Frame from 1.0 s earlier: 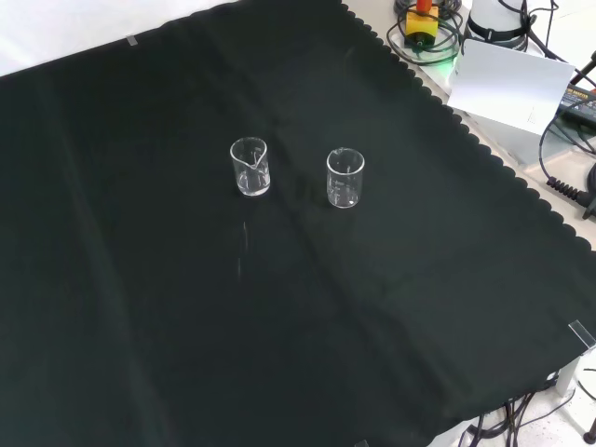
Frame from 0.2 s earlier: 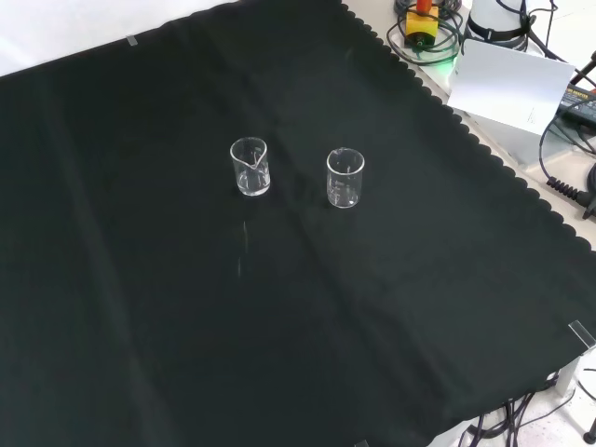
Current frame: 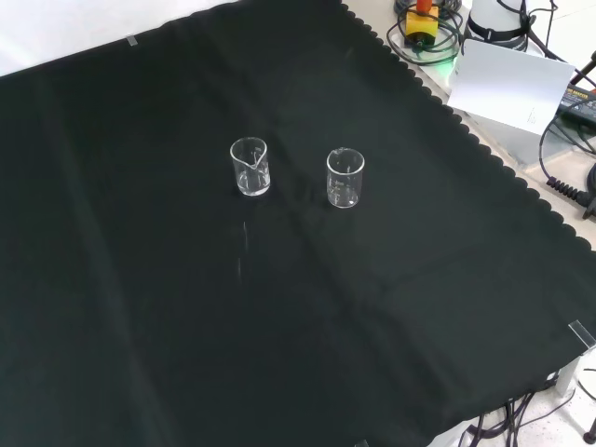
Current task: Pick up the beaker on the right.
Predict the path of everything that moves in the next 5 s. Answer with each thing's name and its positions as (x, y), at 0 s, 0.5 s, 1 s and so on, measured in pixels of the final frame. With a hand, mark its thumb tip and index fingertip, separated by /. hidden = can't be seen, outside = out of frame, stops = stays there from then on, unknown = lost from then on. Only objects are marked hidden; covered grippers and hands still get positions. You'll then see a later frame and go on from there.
white and black robot hand: outside outside (278, 44)/(210, 30) (276, 72)/(210, 65) (266, 83)/(200, 77) (274, 119)/(212, 121) (277, 132)/(217, 138) (277, 138)/(216, 145) (277, 145)/(215, 153) (277, 151)/(215, 160) (277, 155)/(218, 165)

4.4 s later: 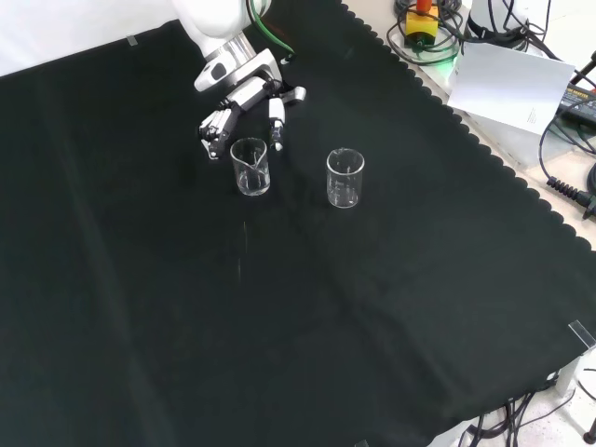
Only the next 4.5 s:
clear glass beaker: (250, 167) (250, 167) (250, 167) (250, 167) (250, 167) (250, 167) (250, 168) (247, 143) (243, 118) (241, 103)
white and black robot hand: (277, 150)/(214, 158) (277, 154)/(217, 164) (277, 158)/(220, 170) (277, 162)/(223, 176) (276, 167)/(225, 180) (277, 169)/(227, 183) (277, 170)/(228, 185) (273, 147)/(225, 158) (270, 124)/(221, 132) (268, 111)/(219, 115)

